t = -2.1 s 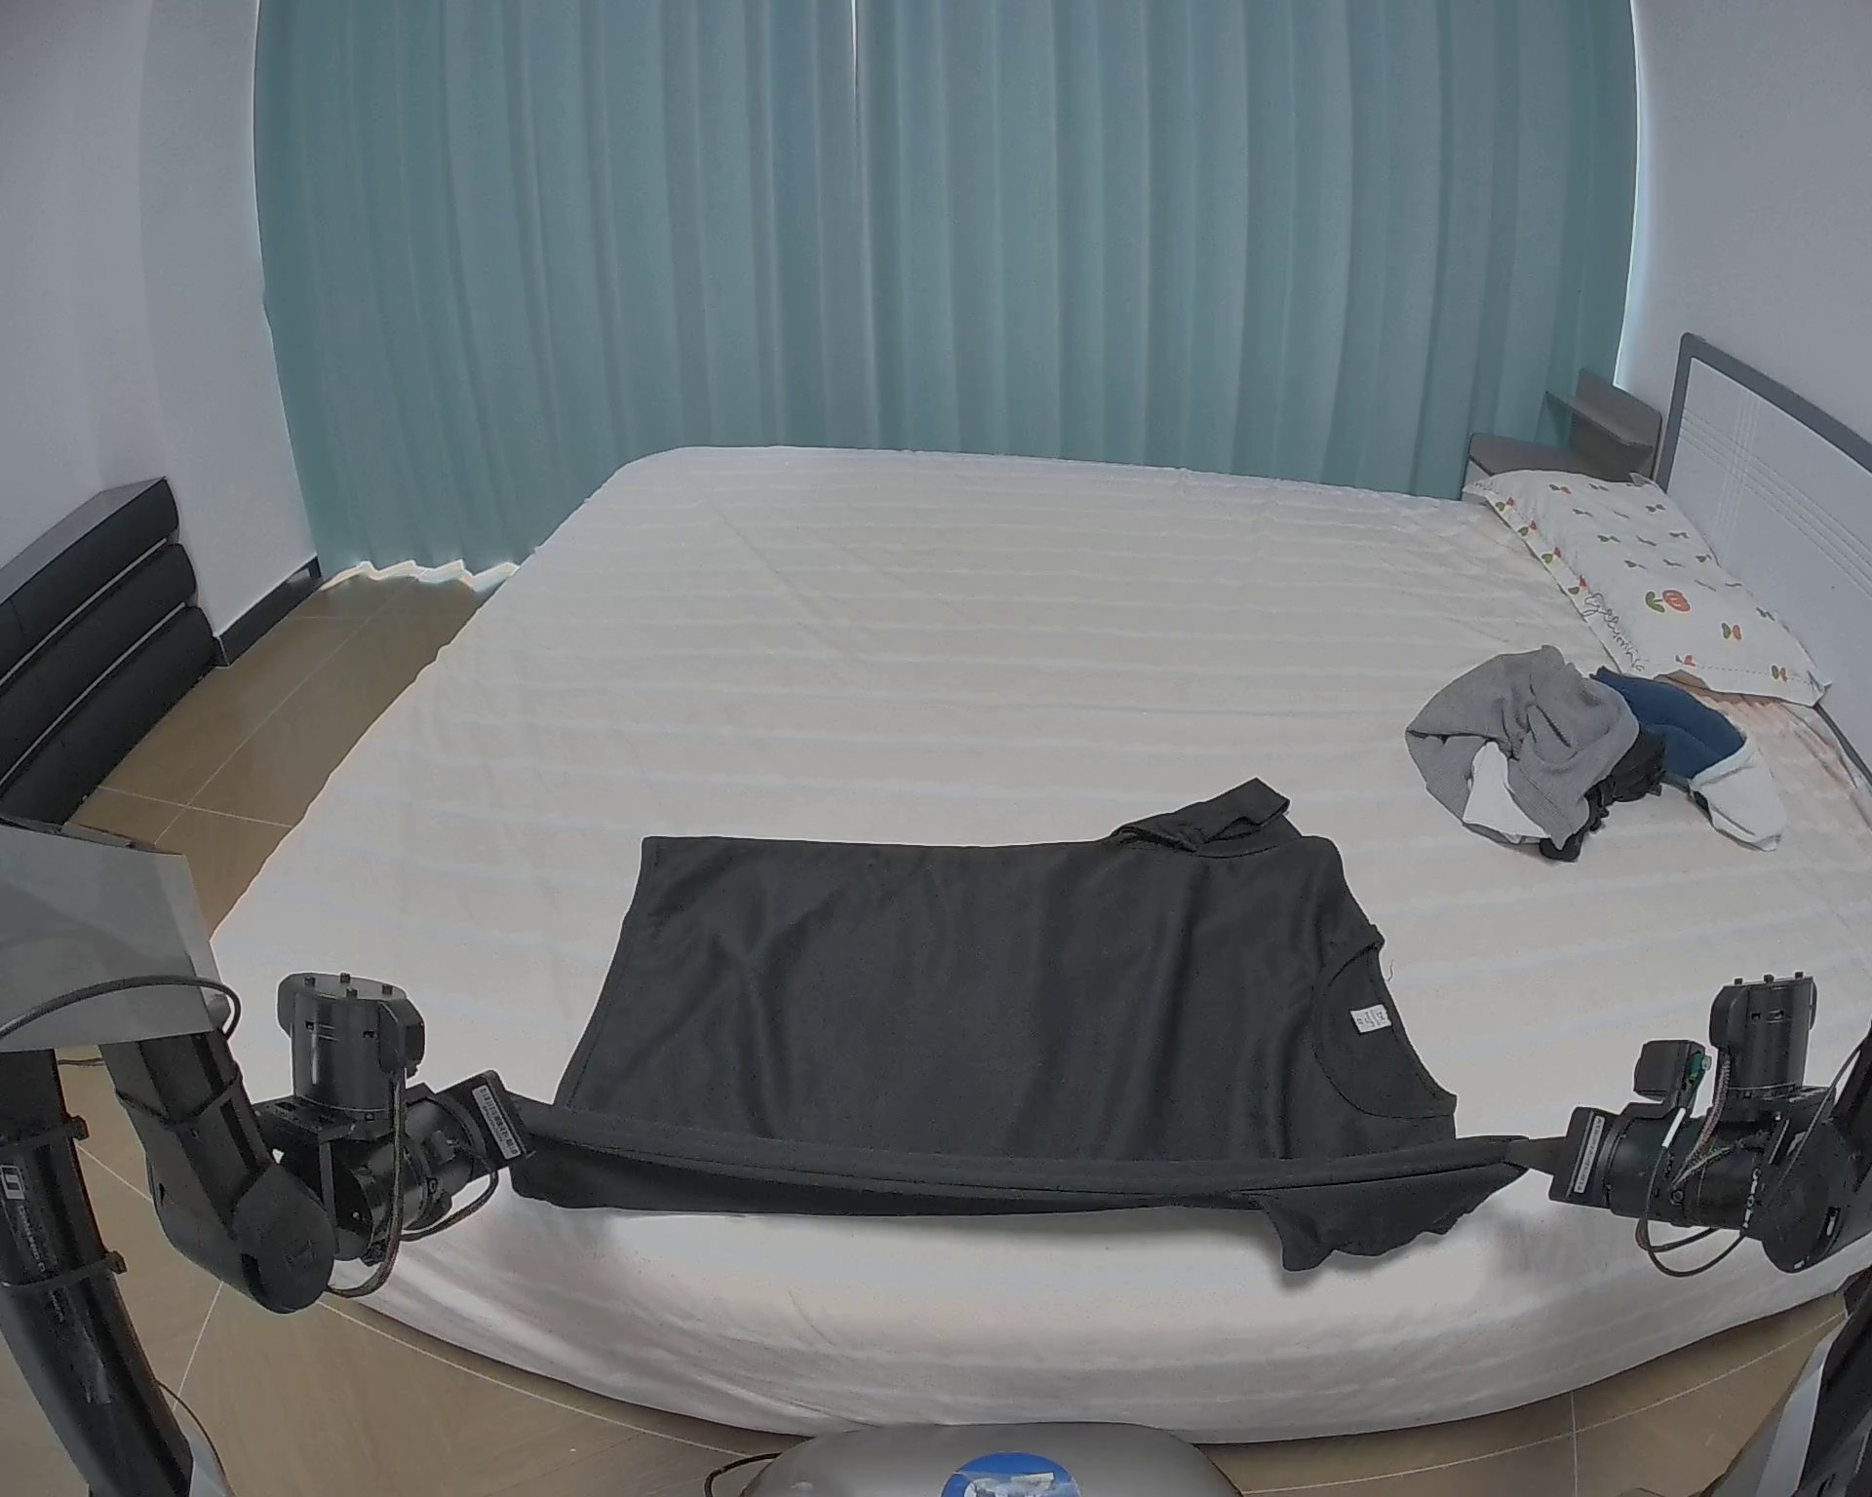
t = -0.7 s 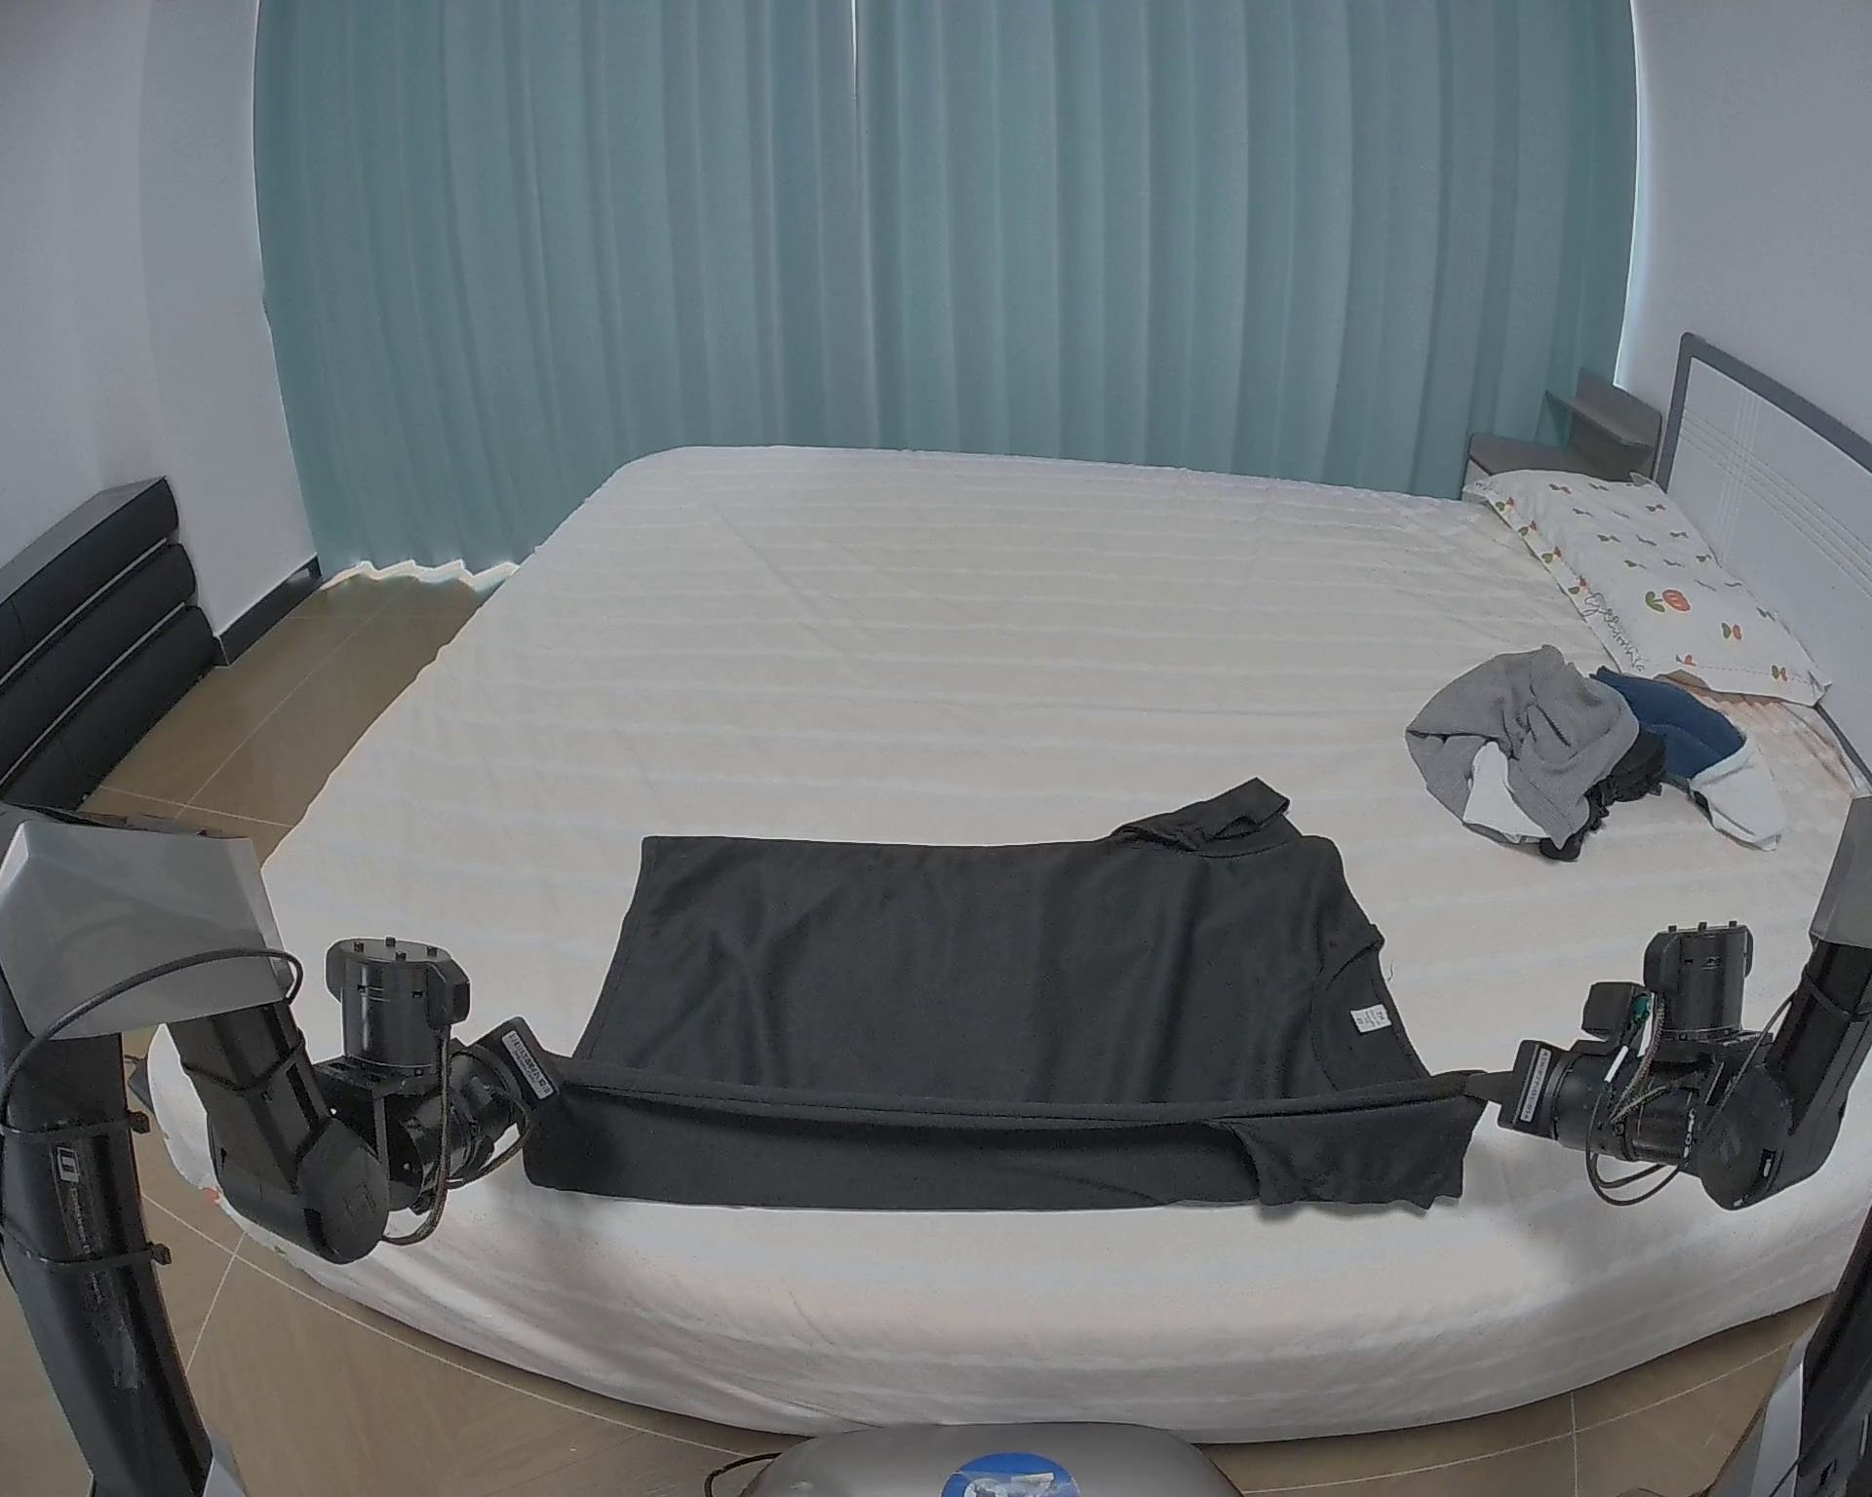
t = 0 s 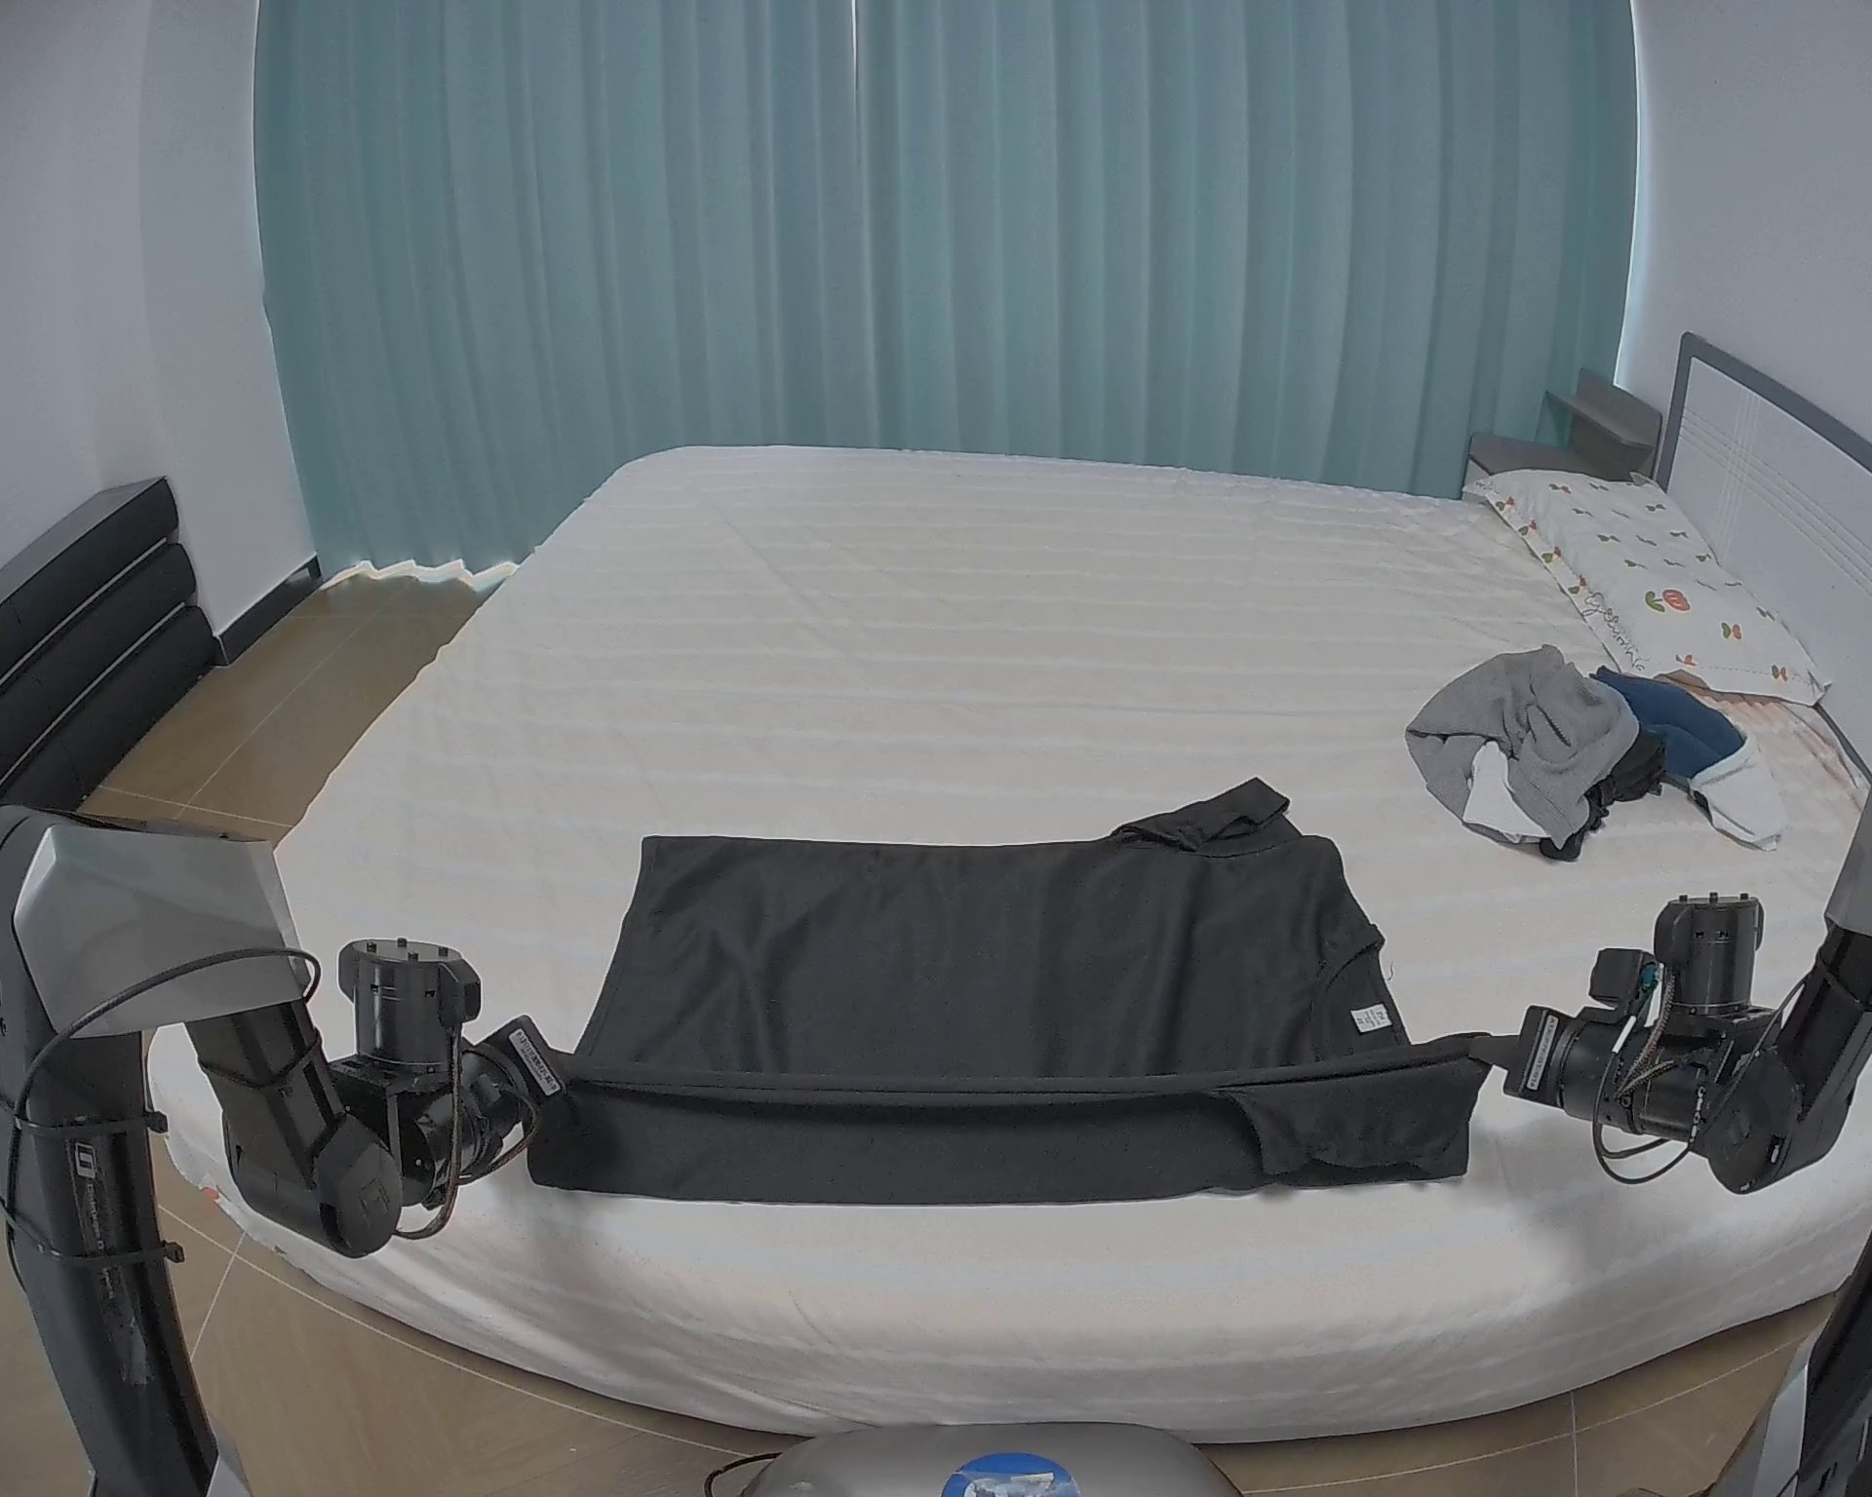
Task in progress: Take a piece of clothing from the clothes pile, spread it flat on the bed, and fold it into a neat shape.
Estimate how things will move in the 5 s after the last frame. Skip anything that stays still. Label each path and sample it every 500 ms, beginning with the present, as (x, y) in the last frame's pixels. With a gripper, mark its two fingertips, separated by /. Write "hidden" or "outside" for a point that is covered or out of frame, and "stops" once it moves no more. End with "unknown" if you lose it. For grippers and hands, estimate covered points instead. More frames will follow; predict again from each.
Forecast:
black T-shirt: (1009, 1018) (1009, 1015) (1008, 1015) (1007, 1015) (1006, 1015) (1009, 1012) (1009, 1012) (1009, 1012) (1010, 1020) (1012, 1054) (1012, 1058)
robot's left gripper: (523, 1064)/(529, 1060) (527, 1054)/(534, 1049) (546, 1044)/(552, 1040) (559, 1039)/(565, 1035) (568, 1042)/(573, 1037) (530, 1075)/(616, 1006) (518, 1044)/(591, 956) (548, 1037)/(619, 948) (552, 1033)/(629, 949) (587, 1070)/(681, 1012) (601, 1084)/(676, 1042)
robot's right gripper: (1486, 1036)/(1491, 1037) (1478, 1023)/(1482, 1024) (1454, 1027)/(1458, 1029) (1437, 1035)/(1442, 1037) (1431, 1044)/(1435, 1046) (1405, 1034)/(1456, 1061) (1415, 971)/(1472, 1039) (1415, 965)/(1452, 1055) (1408, 987)/(1444, 1077) stops

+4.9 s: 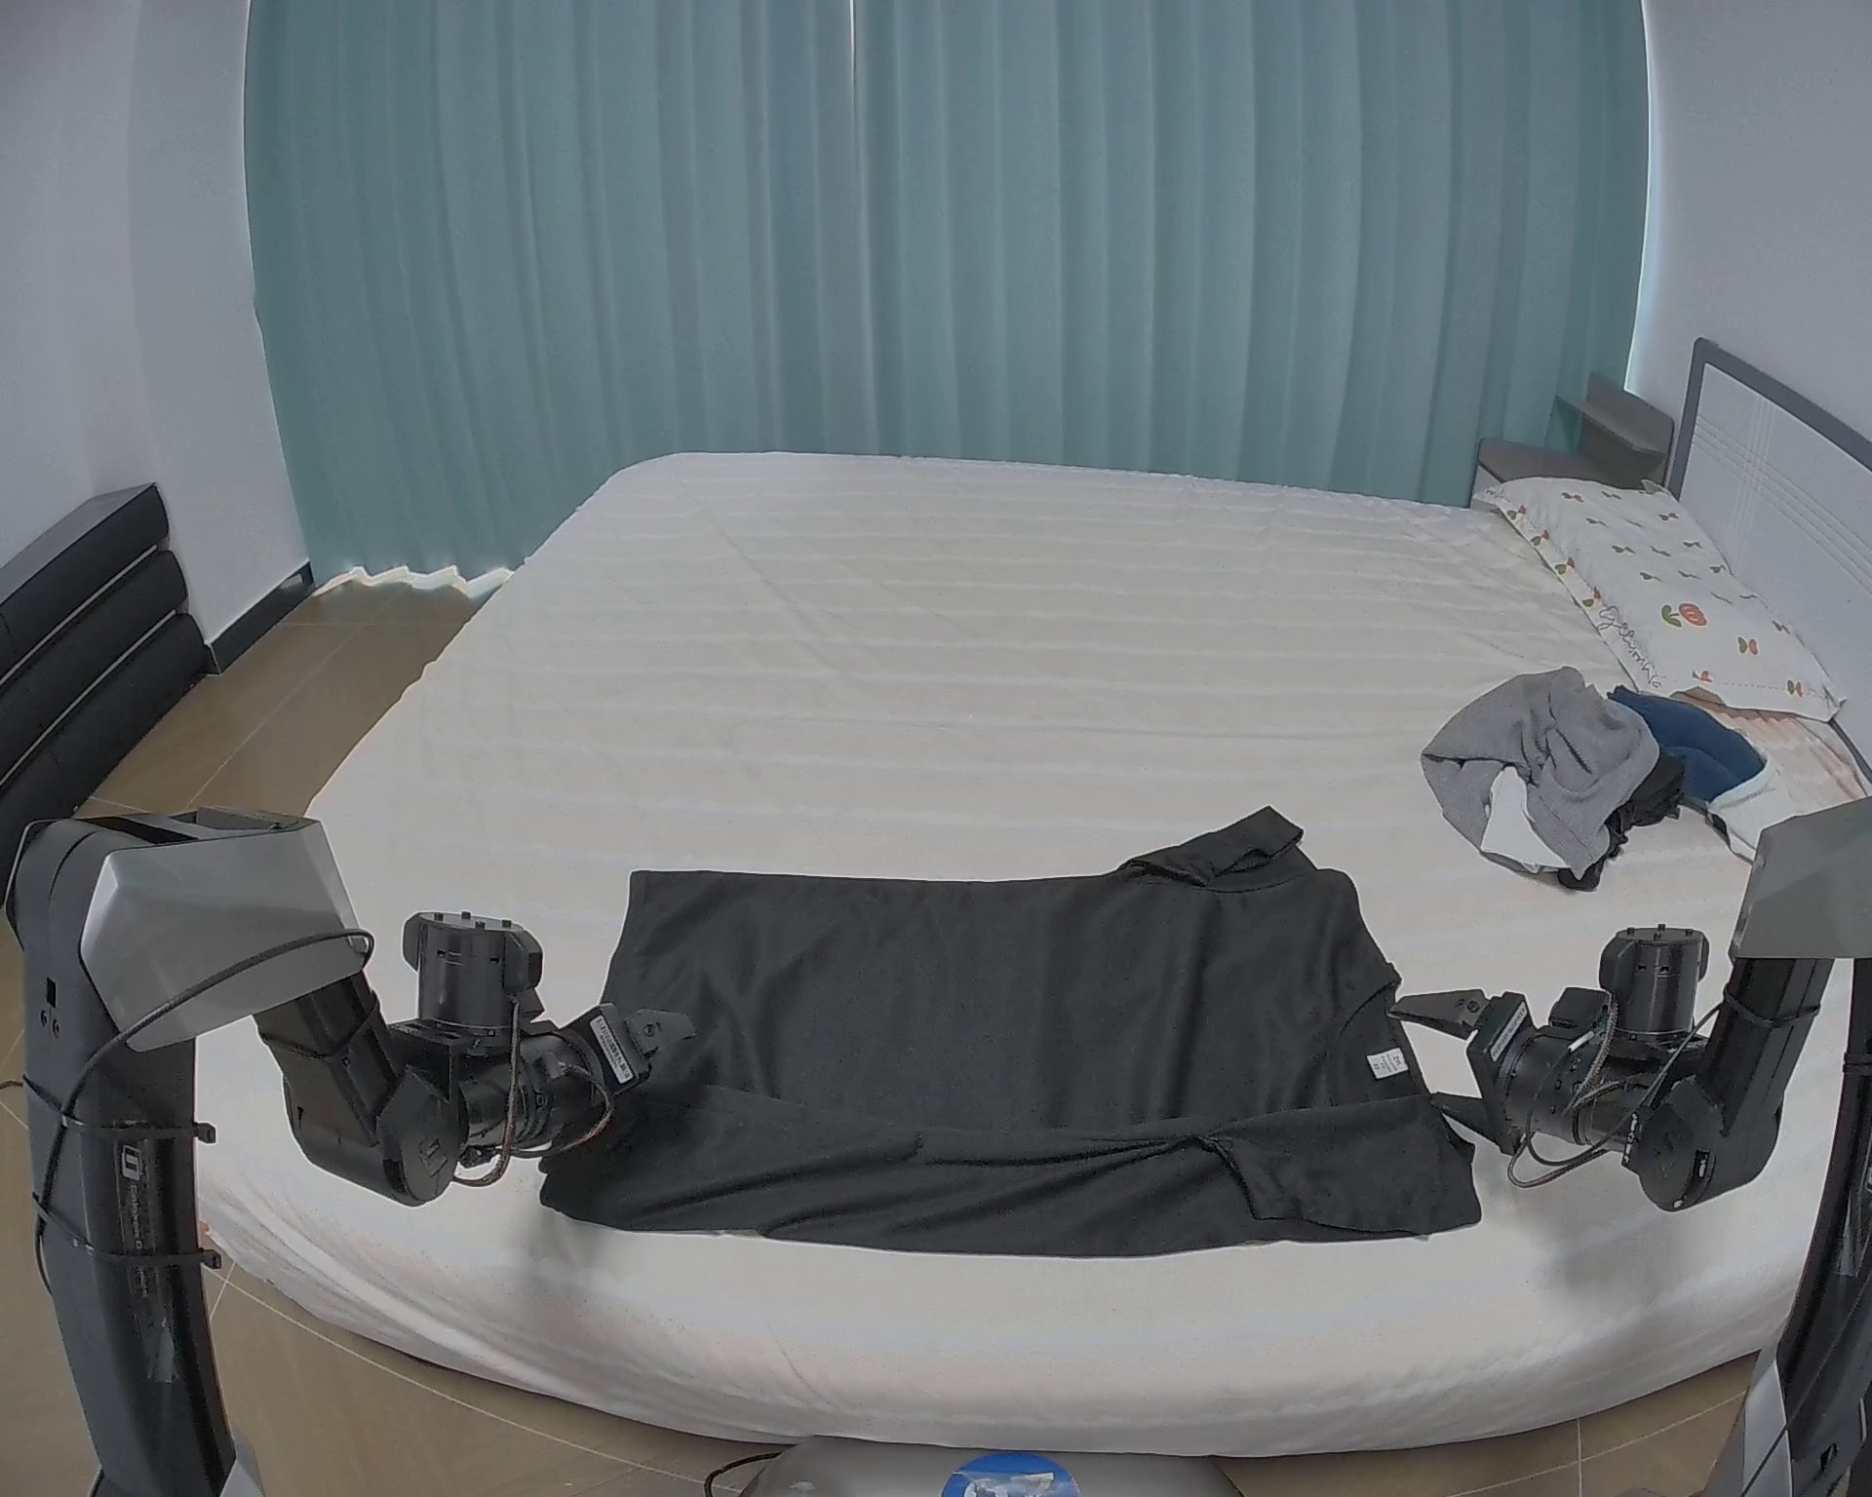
robot's left gripper: (593, 1086)/(686, 1031) (599, 1063)/(606, 1059) (586, 1049)/(592, 1046) (585, 1060)/(591, 1056) (586, 1065)/(592, 1061) (587, 1062)/(593, 1058) (587, 1067)/(593, 1063) (581, 1065)/(587, 1061) (582, 1068)/(589, 1064) (525, 1093)/(617, 1035) (507, 1072)/(592, 1004)
robot's right gripper: (1404, 997)/(1441, 1085) (1404, 996)/(1442, 1085) (1404, 994)/(1444, 1080) (1377, 1003)/(1432, 1071) (1367, 1048)/(1431, 1100) (1396, 1086)/(1400, 1088) (1406, 1045)/(1410, 1048) (1416, 1028)/(1419, 1031) (1408, 1042)/(1412, 1046) (1390, 995)/(1438, 1068) (1422, 954)/(1451, 1047)

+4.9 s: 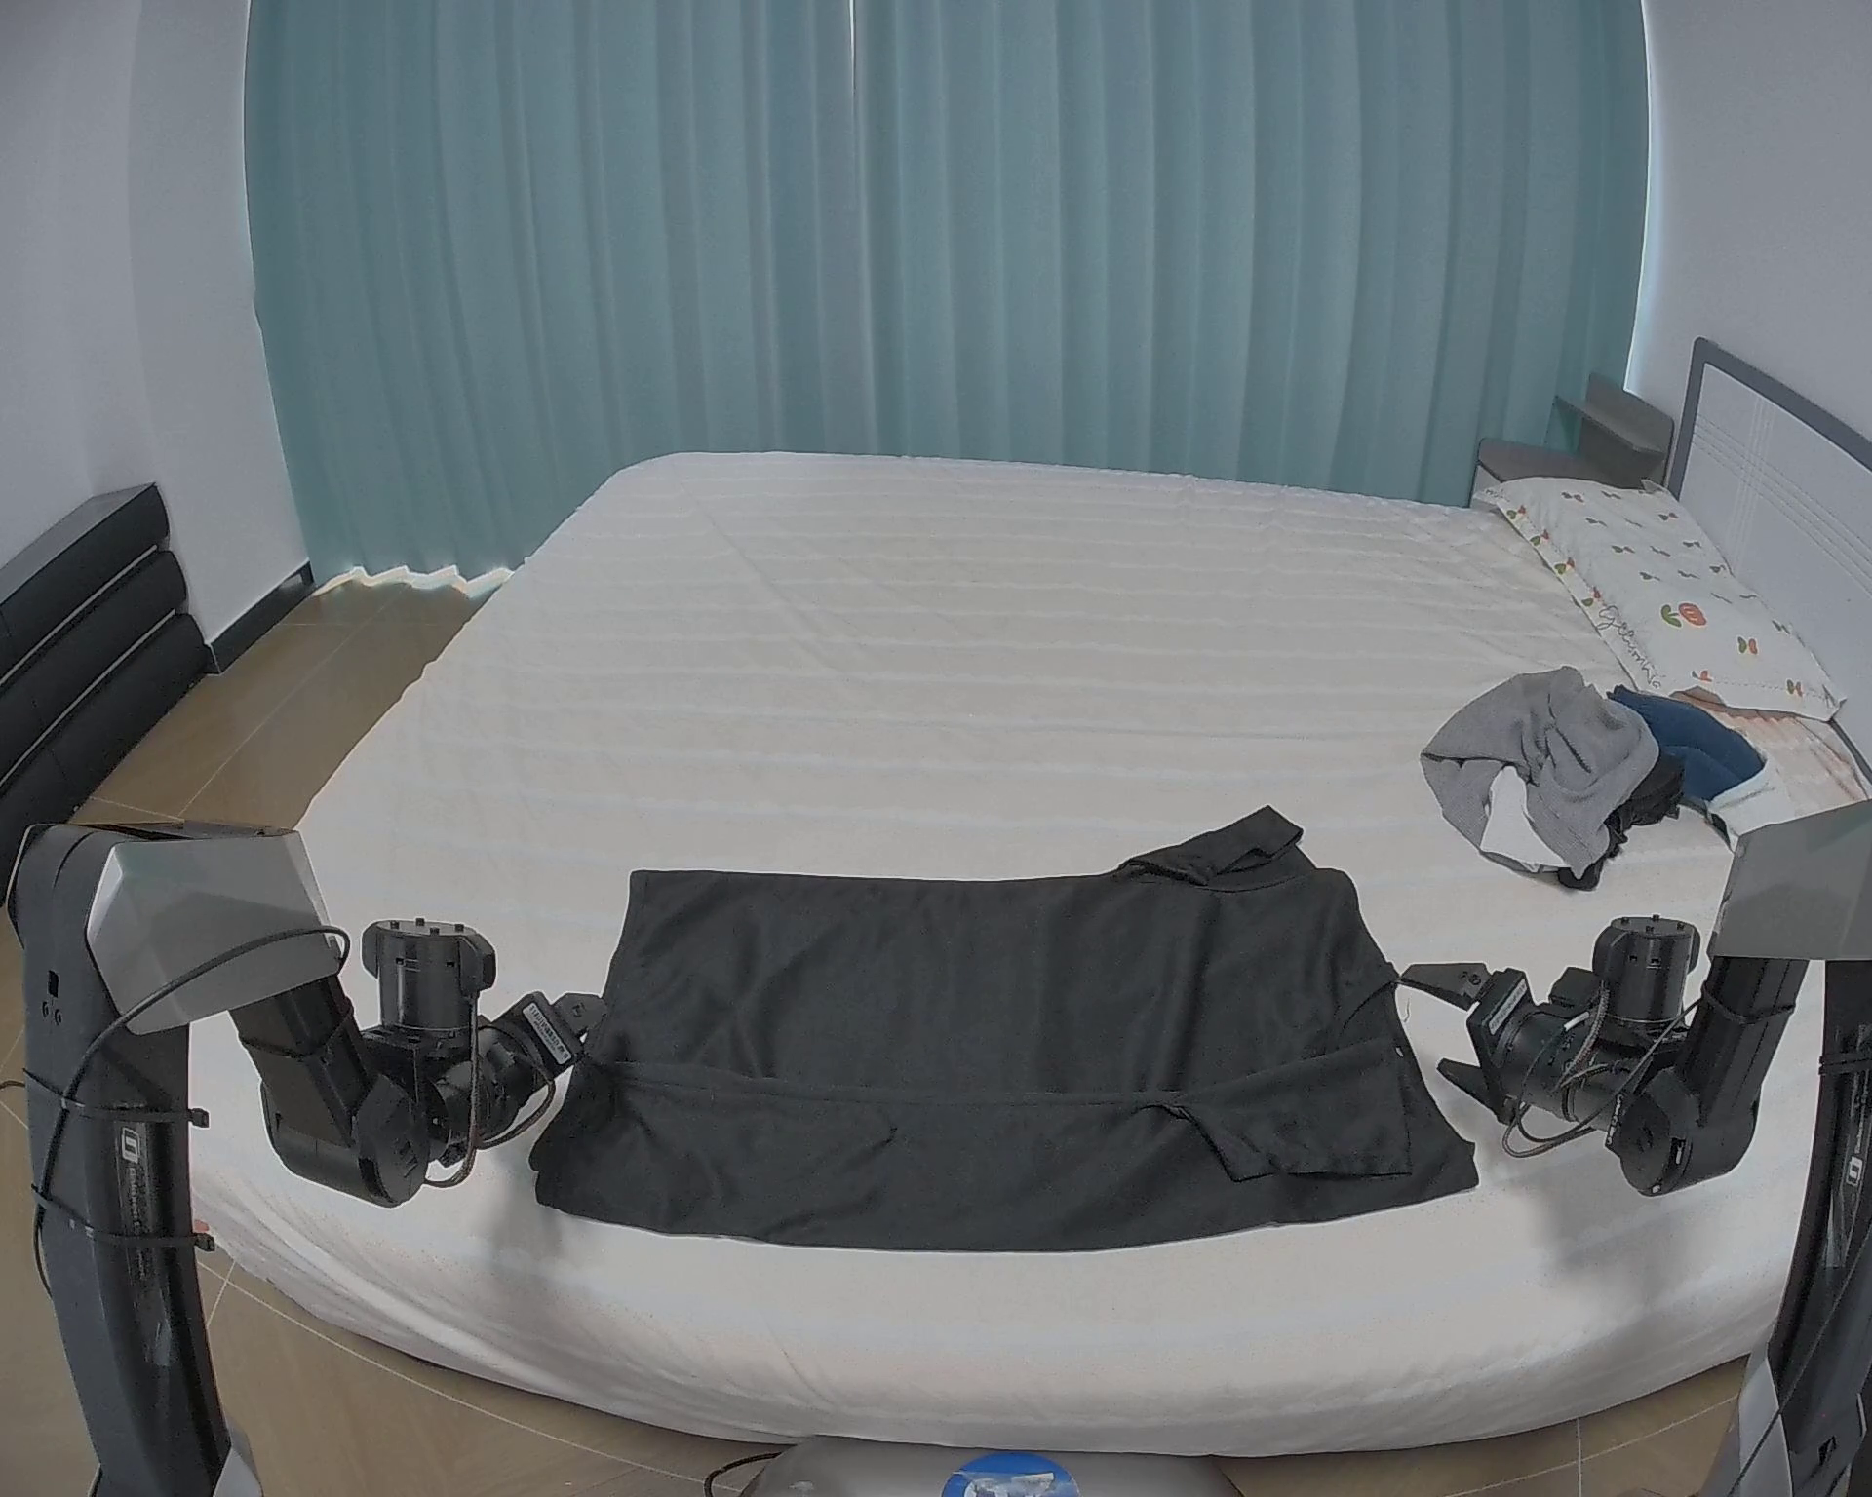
black T-shirt: (1009, 1053) (1021, 1056) (1027, 1076) (1033, 1096) stops
robot's left gripper: (508, 1074)/(595, 1007) (508, 1071)/(593, 1002) (512, 1069)/(598, 1001) (519, 1019)/(603, 947) (573, 912)/(651, 840) (609, 937)/(688, 879) (630, 931)/(708, 874) (662, 920)/(697, 895) (659, 902)/(664, 898) (658, 913)/(664, 910) (657, 920)/(661, 917)
robot's right gripper: (1417, 962)/(1449, 1051) (1423, 951)/(1451, 1043) (1425, 948)/(1452, 1040) (1423, 951)/(1451, 1043) (1421, 953)/(1450, 1045) (1419, 956)/(1448, 1048) (1419, 957)/(1448, 1048) (1419, 953)/(1448, 1045) (1417, 907)/(1450, 998) (1370, 835)/(1427, 911) (1319, 835)/(1382, 905)

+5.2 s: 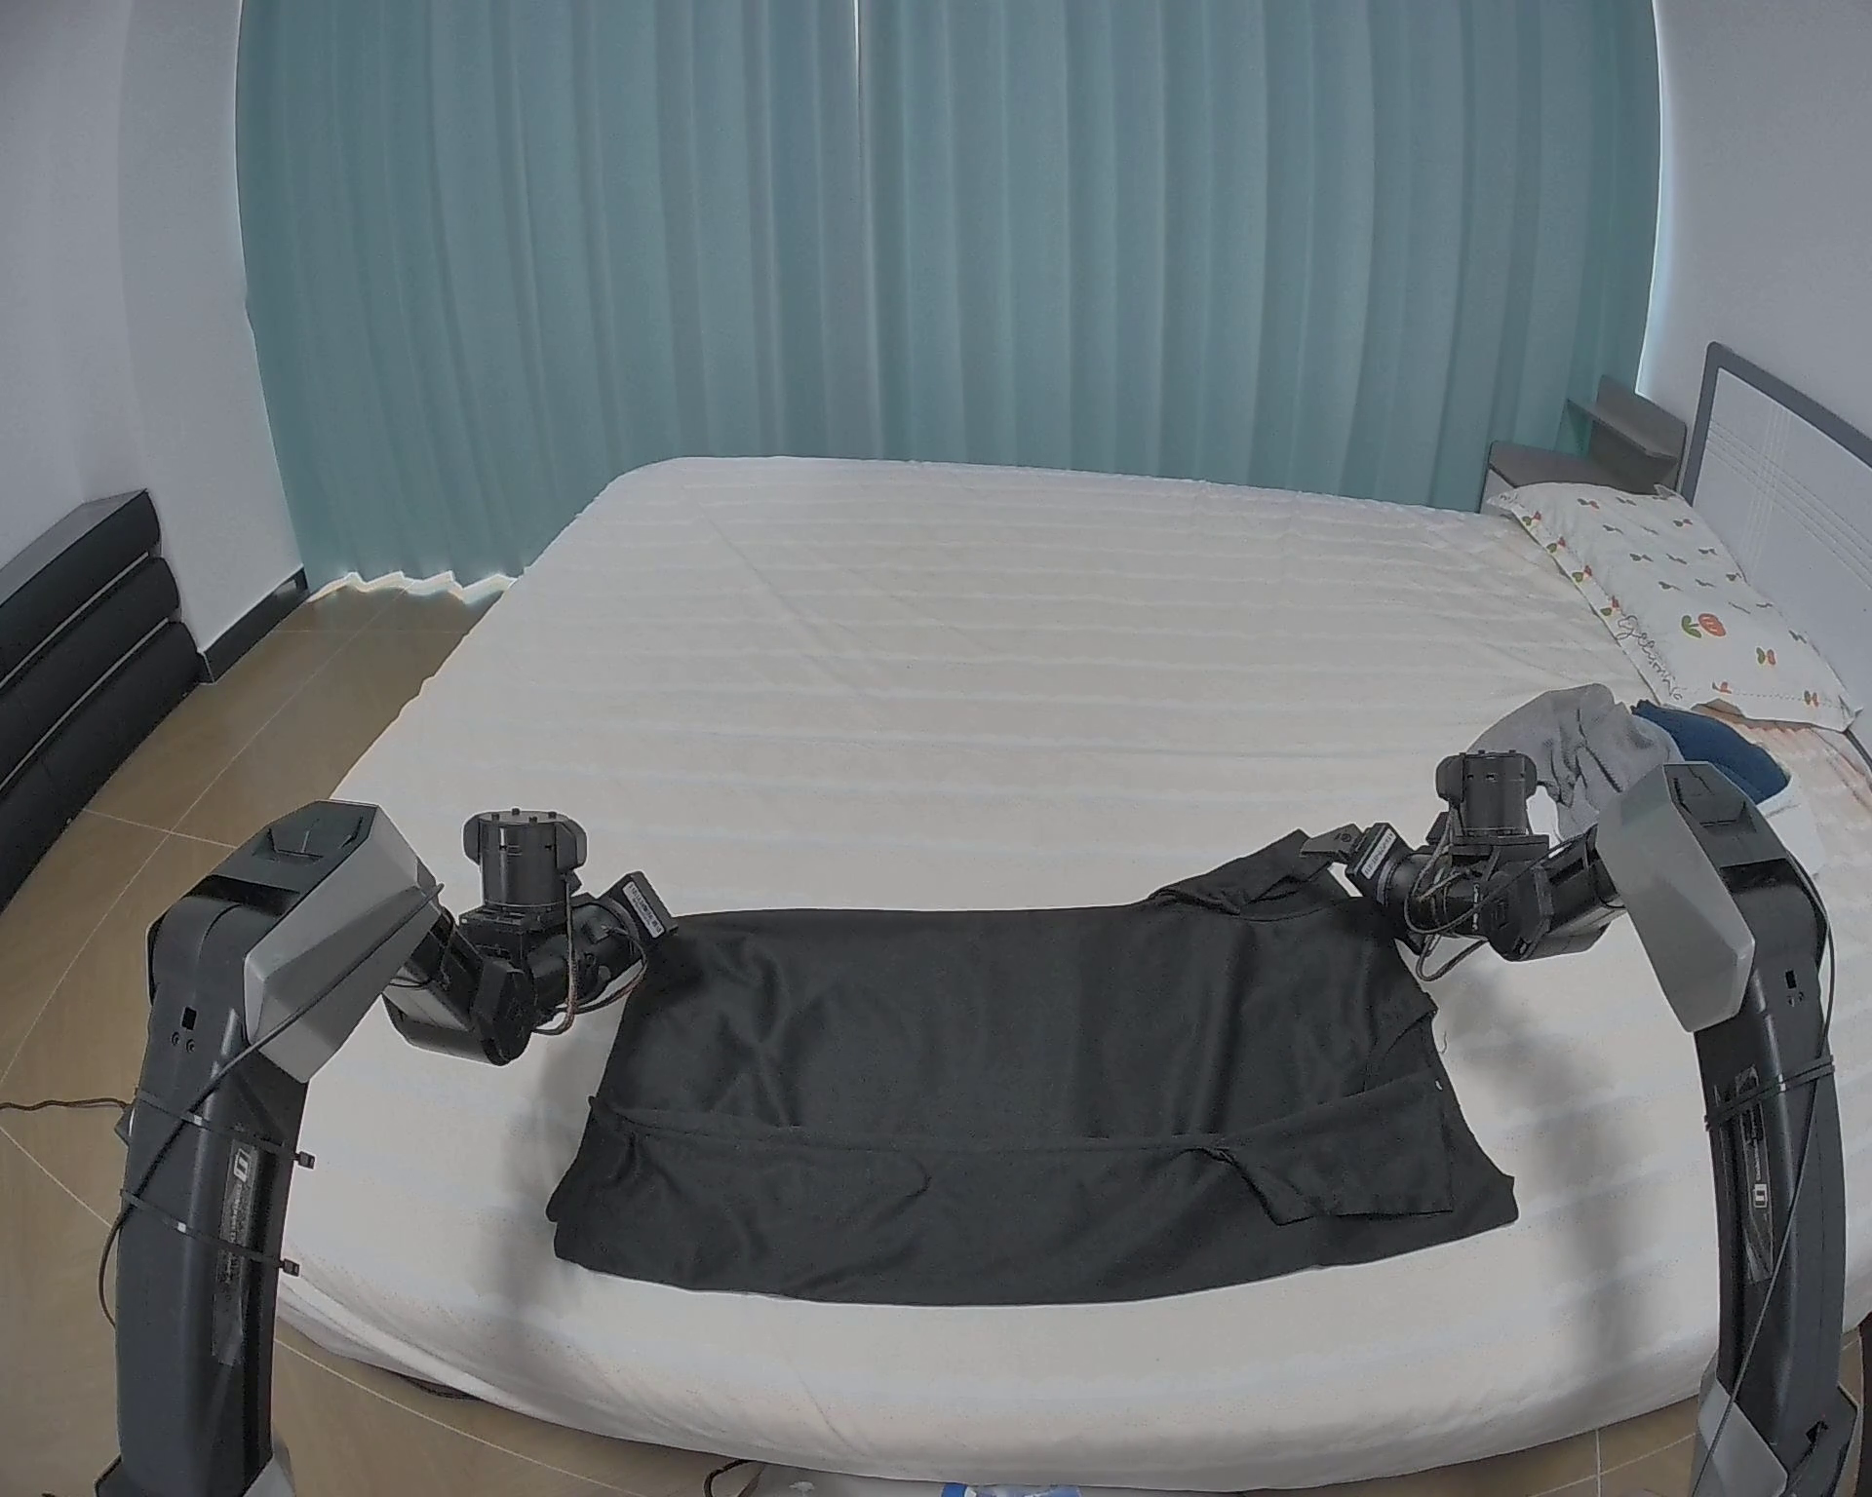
robot's left gripper: (657, 921)/(661, 917) (655, 918)/(660, 915) (651, 911)/(656, 907) (627, 854)/(631, 850) (615, 861)/(620, 857) (607, 876)/(611, 872) (598, 856)/(602, 852) (593, 866)/(598, 863) (590, 901)/(595, 898) (601, 875)/(607, 872) (609, 892)/(614, 889)
robot's right gripper: (1312, 839)/(1374, 908) (1350, 874)/(1354, 879) (1377, 871)/(1381, 876) (1384, 831)/(1388, 836) (1382, 835)/(1386, 839) (1388, 837)/(1391, 841) (1391, 835)/(1395, 839) (1388, 858)/(1391, 861) (1400, 889)/(1403, 892) (1396, 853)/(1399, 857) (1379, 876)/(1382, 880)

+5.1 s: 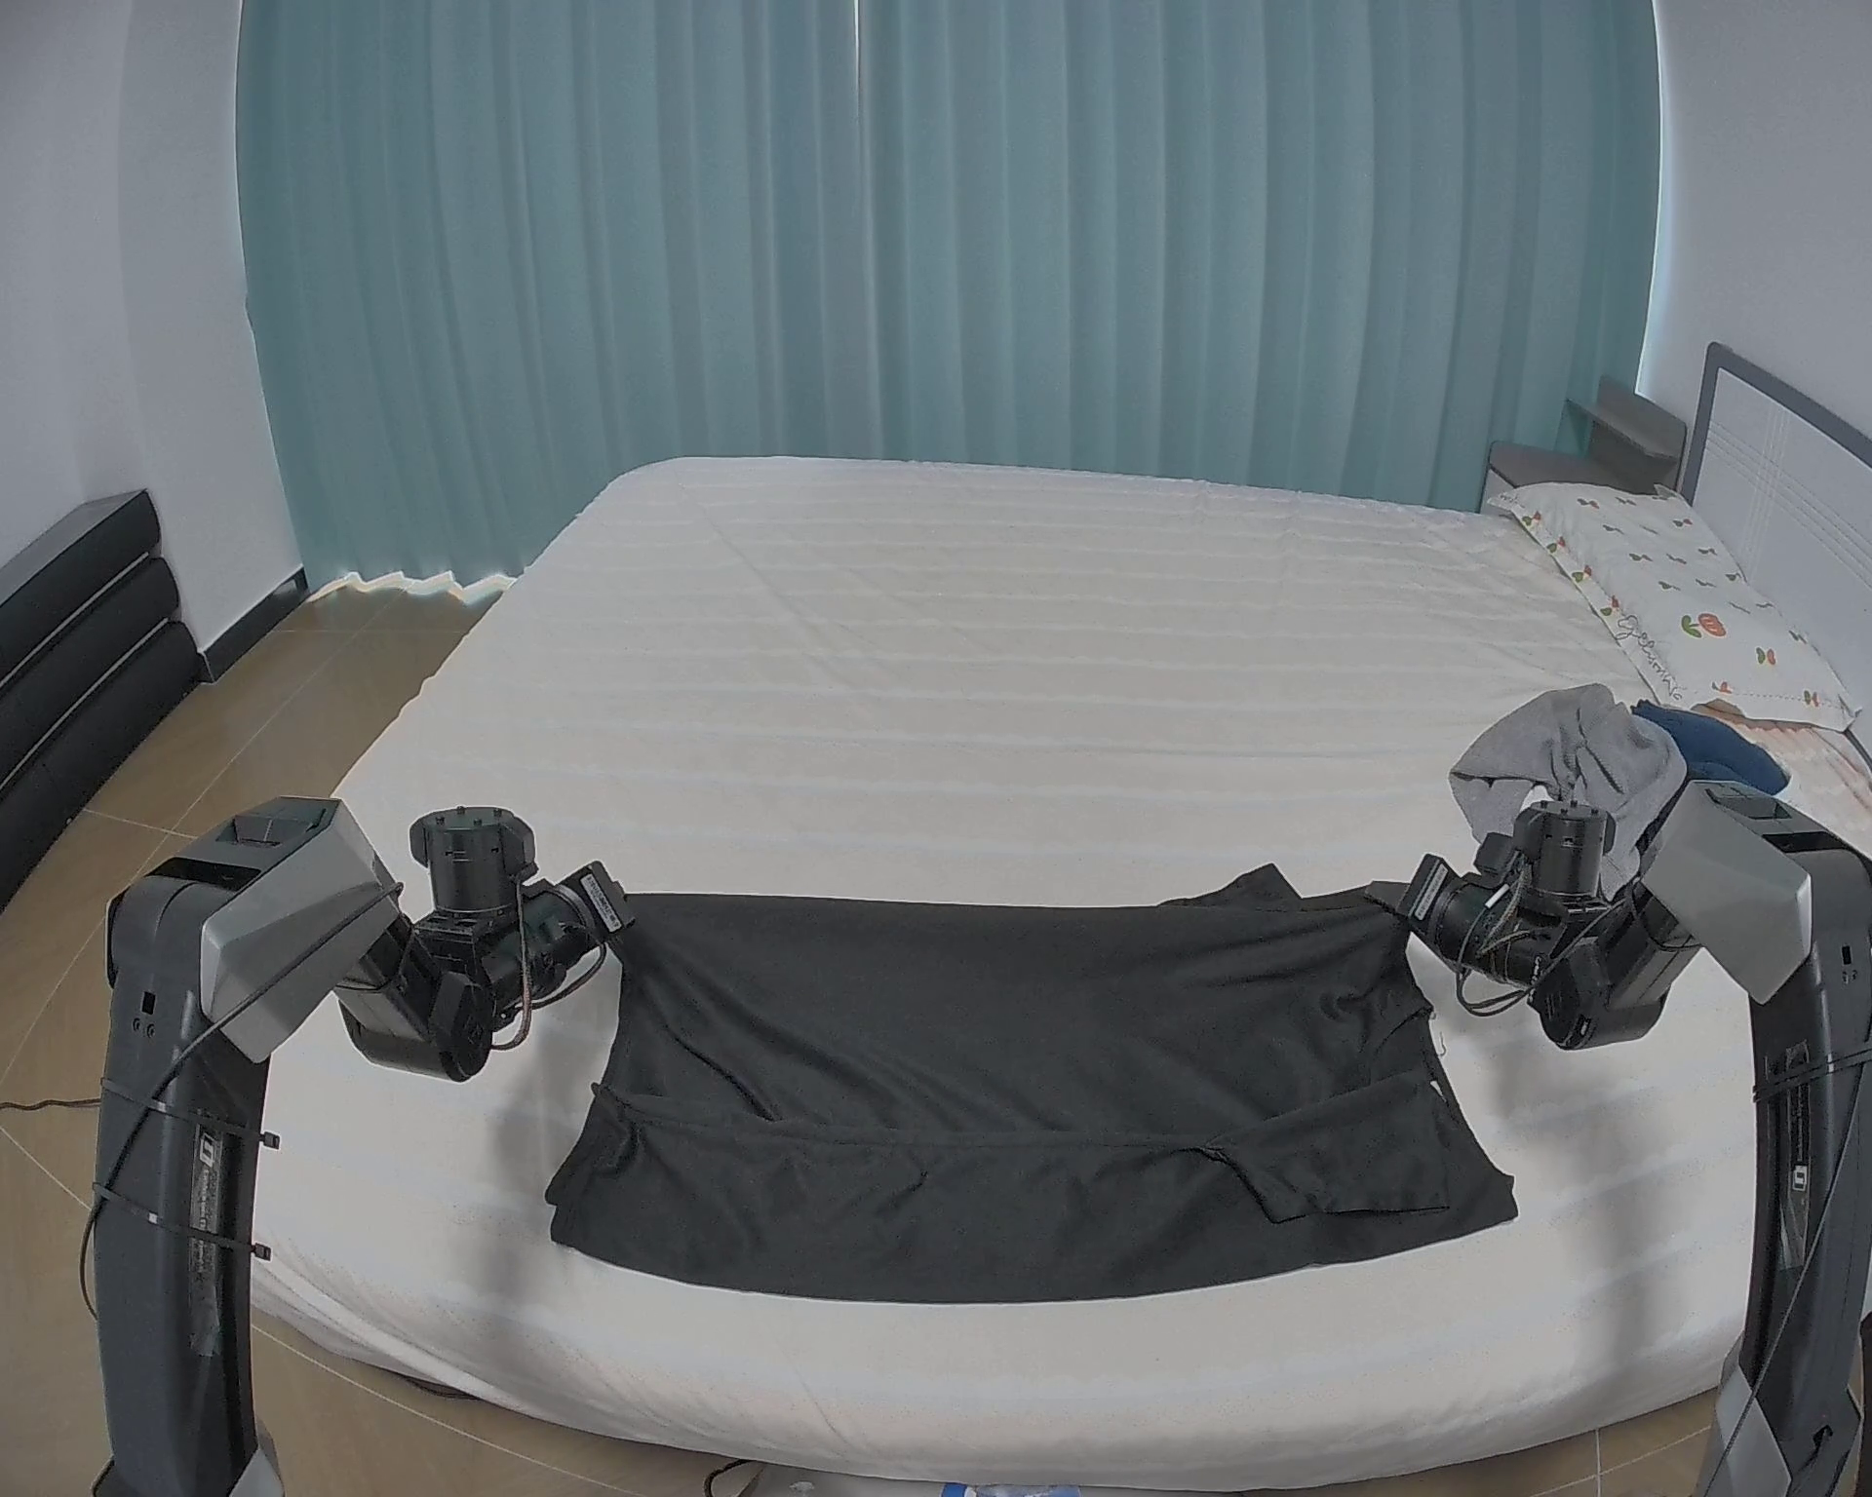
black T-shirt: (1030, 1091) (1030, 1103) (1033, 1123) (1035, 1139) stops
robot's left gripper: (608, 895)/(613, 892) (605, 916)/(610, 914) (598, 970)/(603, 969) (588, 1022)/(594, 1021) (589, 1070)/(595, 1069) (545, 1095)/(644, 1089) (530, 1037)/(619, 1000) (571, 1014)/(652, 950) (598, 1010)/(683, 949) (624, 991)/(629, 987) (612, 994)/(617, 990)
robot's right gripper: (1382, 882)/(1386, 886) (1386, 909)/(1389, 913) (1406, 973)/(1410, 975) (1421, 1031)/(1425, 1033) (1420, 1069)/(1424, 1070) (1398, 1046)/(1457, 1067) (1420, 969)/(1470, 1024) (1400, 938)/(1441, 1016) (1399, 942)/(1442, 1020) (1405, 946)/(1451, 1026) (1410, 952)/(1456, 1032)

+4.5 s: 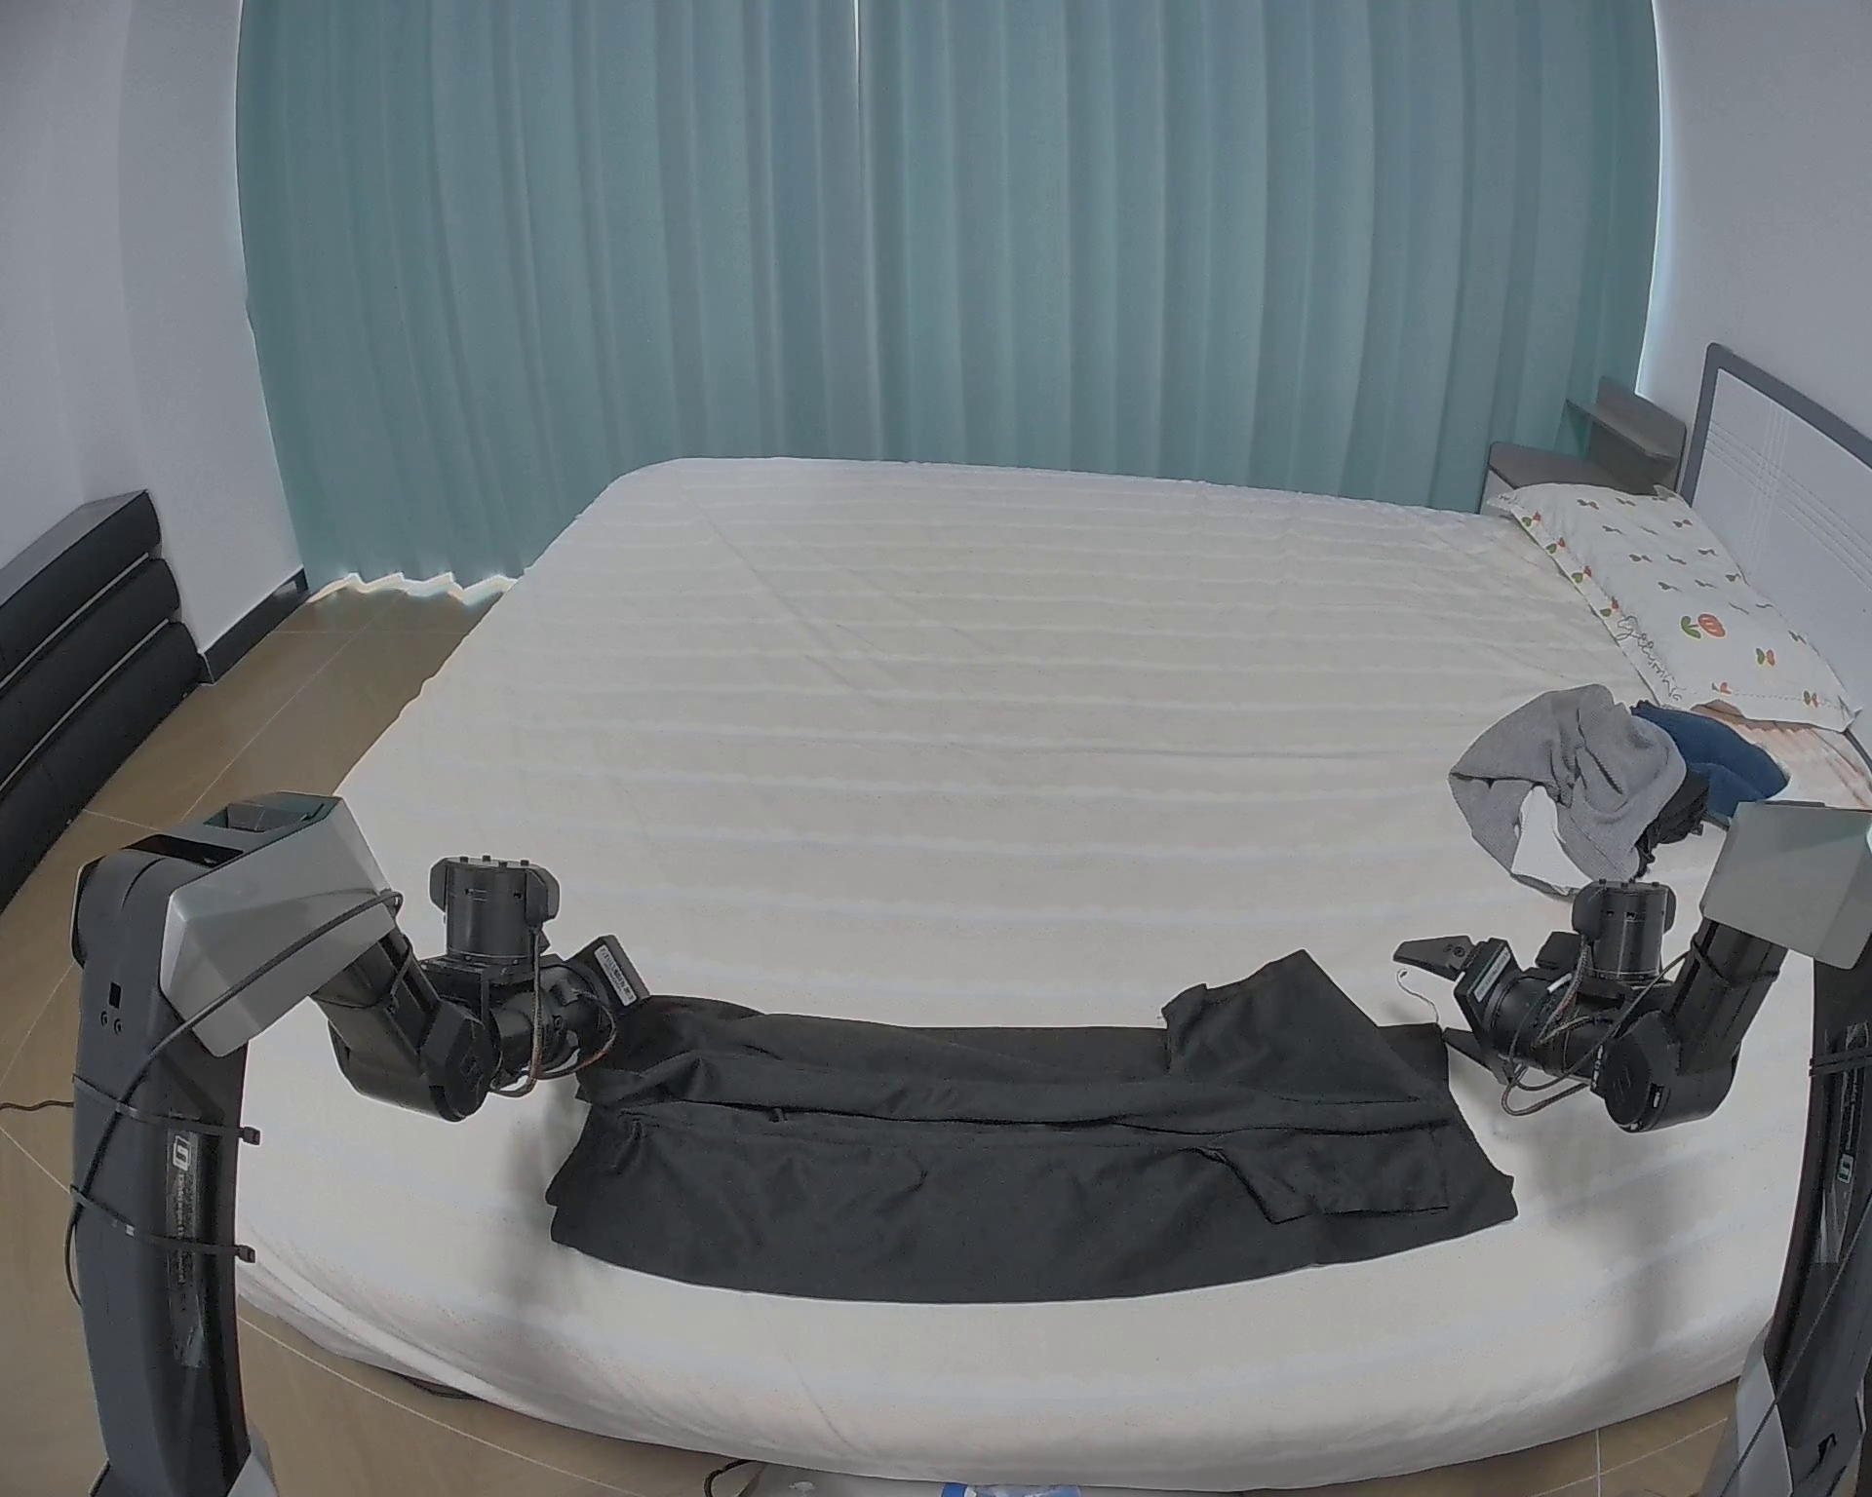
robot's left gripper: (624, 991)/(629, 987) (612, 994)/(617, 990) (612, 996)/(617, 992) (606, 996)/(612, 992) (599, 993)/(605, 988) (565, 1030)/(648, 963) (548, 1039)/(630, 967) (546, 1034)/(627, 962) (547, 1035)/(629, 964) (543, 1044)/(629, 979) (540, 1054)/(629, 995)
robot's right gripper: (1405, 946)/(1451, 1026) (1410, 952)/(1456, 1032) (1410, 976)/(1448, 1030) (1445, 972)/(1448, 975) (1454, 954)/(1457, 958) (1432, 912)/(1478, 987) (1372, 958)/(1429, 1011) (1349, 969)/(1416, 1011) (1341, 1011)/(1407, 1035) (1400, 1036)/(1403, 1038) (1437, 1066)/(1440, 1067)

